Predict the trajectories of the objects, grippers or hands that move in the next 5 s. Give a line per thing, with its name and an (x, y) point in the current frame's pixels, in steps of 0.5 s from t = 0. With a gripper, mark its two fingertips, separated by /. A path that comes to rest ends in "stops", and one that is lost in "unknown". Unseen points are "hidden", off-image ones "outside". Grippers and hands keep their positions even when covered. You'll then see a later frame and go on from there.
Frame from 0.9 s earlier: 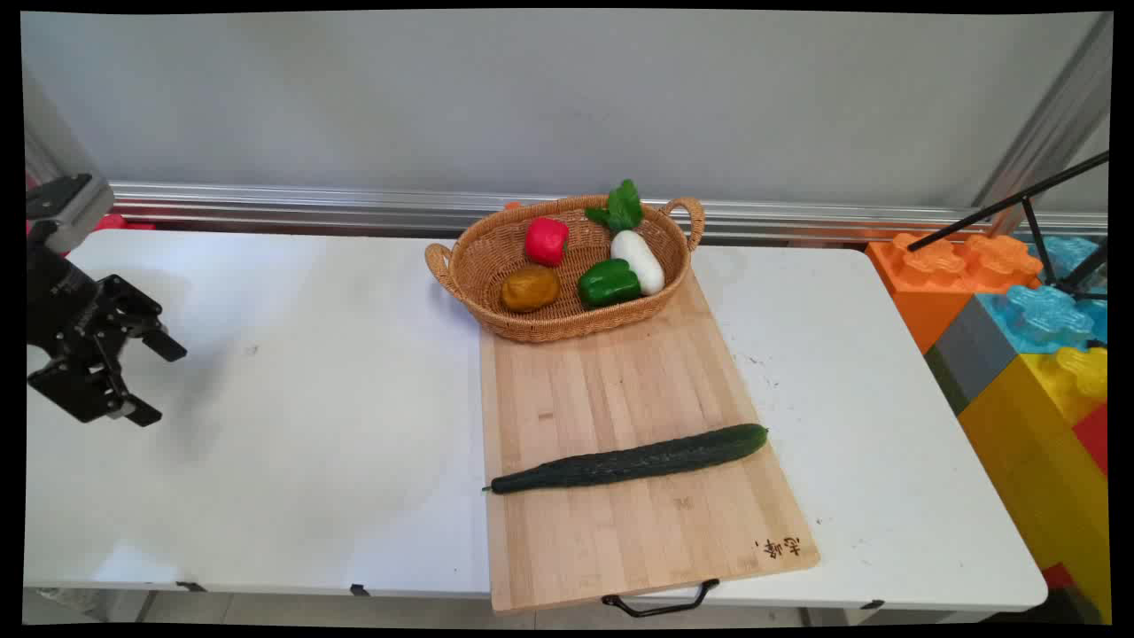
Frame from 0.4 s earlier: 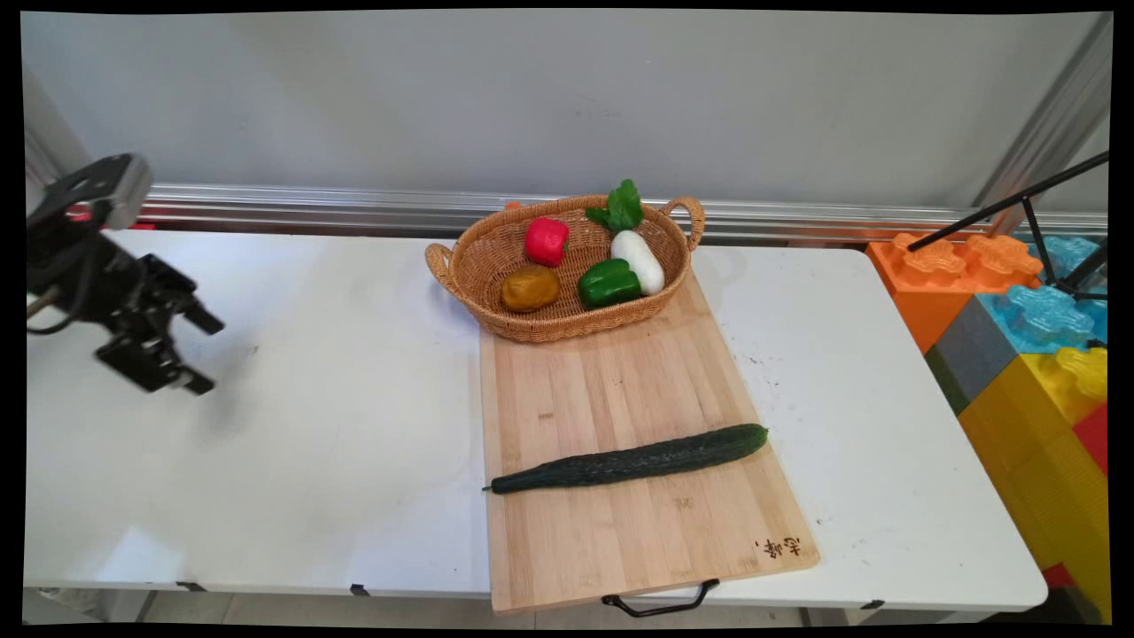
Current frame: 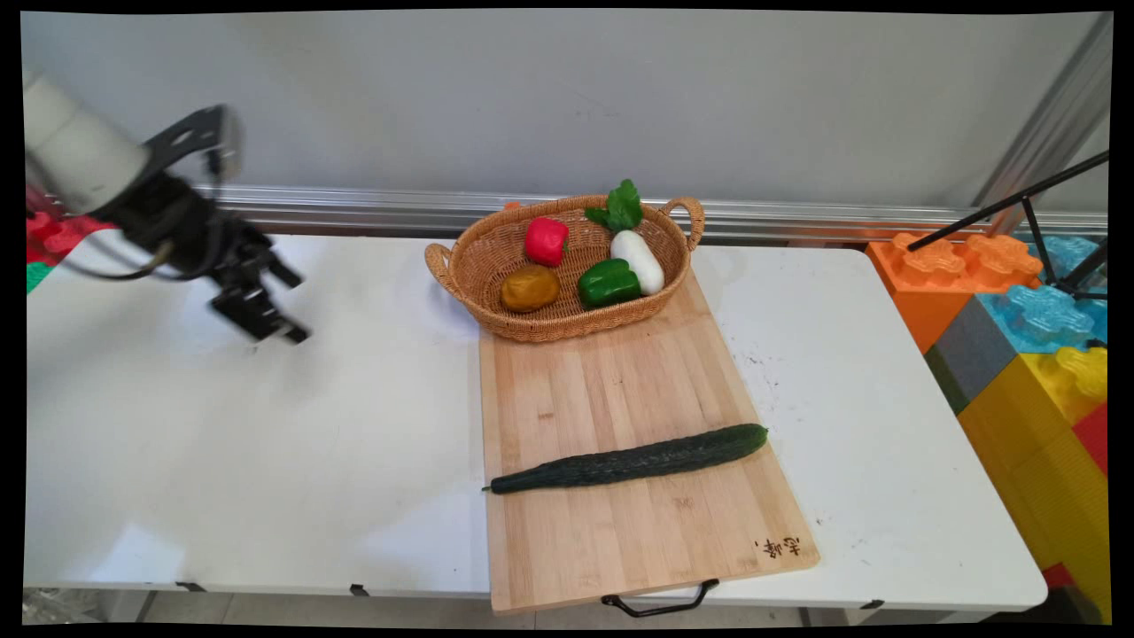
brown potato: (530, 289) (530, 289) (530, 289) (530, 289) (530, 289) (533, 285) (558, 251) (589, 226) (624, 271) (627, 335) (618, 377)
robot gripper: (305, 337)/(298, 280) (416, 274)/(398, 228) (487, 257)/(470, 223) (531, 288)/(515, 254) (543, 301)/(532, 267) (549, 294)/(538, 269) (575, 260)/(563, 237) (607, 235)/(595, 213) (643, 281)/(633, 258) (639, 349)/(638, 324) (632, 391)/(630, 363)

